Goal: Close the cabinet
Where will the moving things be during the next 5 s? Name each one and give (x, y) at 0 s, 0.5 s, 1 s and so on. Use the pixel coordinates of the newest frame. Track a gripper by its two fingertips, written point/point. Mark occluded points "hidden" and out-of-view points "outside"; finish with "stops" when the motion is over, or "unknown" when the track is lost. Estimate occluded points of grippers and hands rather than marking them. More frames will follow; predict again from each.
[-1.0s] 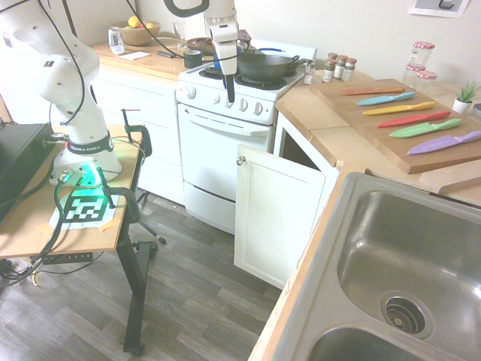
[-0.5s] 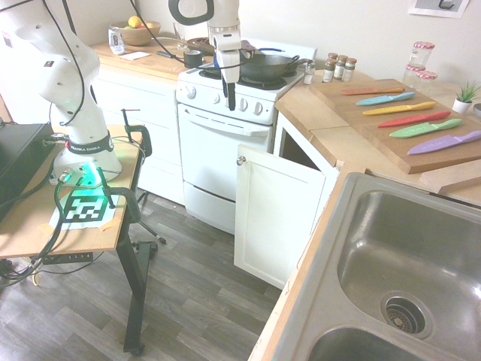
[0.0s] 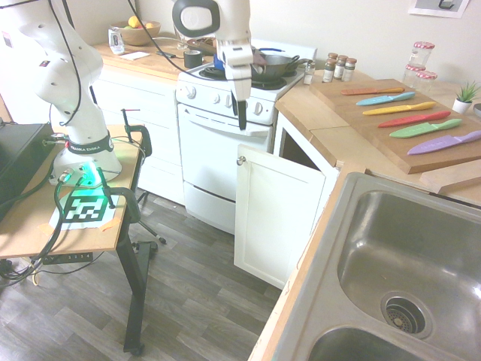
white cabinet door: (274, 219) (274, 219) (274, 219) (274, 219) (274, 219) (274, 219) (274, 219) (274, 219) (274, 219) (279, 216) (285, 213)
gripper: (243, 126)/(238, 115) (254, 159)/(250, 145) (259, 181)/(255, 166) (260, 206)/(251, 191) (268, 198)/(254, 186) (266, 195)/(252, 184) (266, 191)/(253, 183) (263, 187)/(257, 183) (260, 180)/(260, 180) (261, 173)/(261, 173) (266, 158)/(266, 158)

